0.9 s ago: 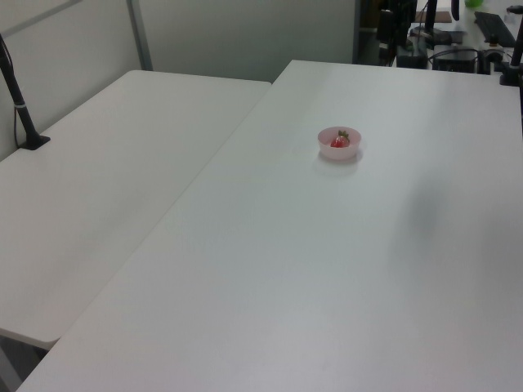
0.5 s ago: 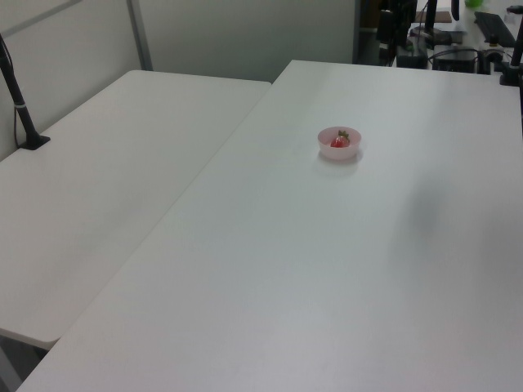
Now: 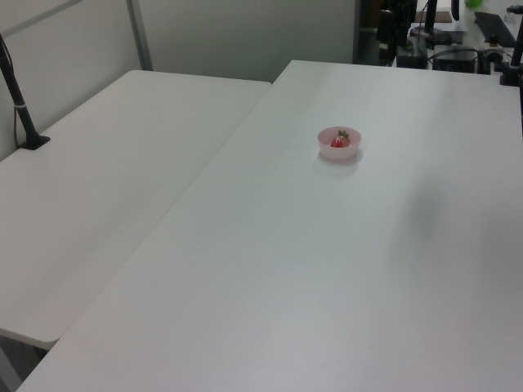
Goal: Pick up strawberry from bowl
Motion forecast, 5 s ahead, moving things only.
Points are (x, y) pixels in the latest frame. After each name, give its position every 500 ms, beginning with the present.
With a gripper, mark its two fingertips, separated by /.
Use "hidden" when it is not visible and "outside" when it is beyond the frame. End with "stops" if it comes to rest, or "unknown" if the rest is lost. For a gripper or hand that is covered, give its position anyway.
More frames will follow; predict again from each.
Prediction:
red strawberry: (340, 141) (340, 141) (340, 141) (340, 141) (341, 142) (337, 142) (332, 142) (329, 142) (331, 141) (334, 140) (335, 137)
black robot gripper: (382, 59)/(386, 47) (392, 63)/(384, 56) (360, 93)/(360, 80) (337, 132)/(341, 118) (339, 146)/(342, 133) (337, 152)/(341, 142) (336, 150)/(340, 140) (336, 147)/(340, 138) (334, 146)/(343, 137) (329, 146)/(343, 140) (328, 144)/(341, 140)

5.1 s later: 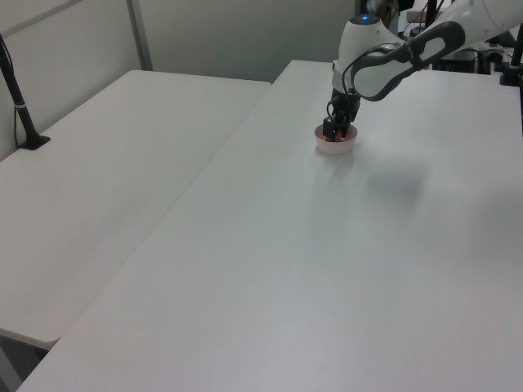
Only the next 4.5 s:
red strawberry: (335, 136) (336, 134) (336, 128) (339, 103) (344, 91) (337, 103) stops
black robot gripper: (328, 143)/(341, 139) (331, 137)/(340, 137) (331, 131)/(340, 133) (334, 104)/(343, 108) (339, 93)/(348, 97) (333, 103)/(340, 108) (329, 93)/(346, 89) (337, 70)/(357, 64) (366, 42)/(381, 44) (384, 47)/(390, 44)

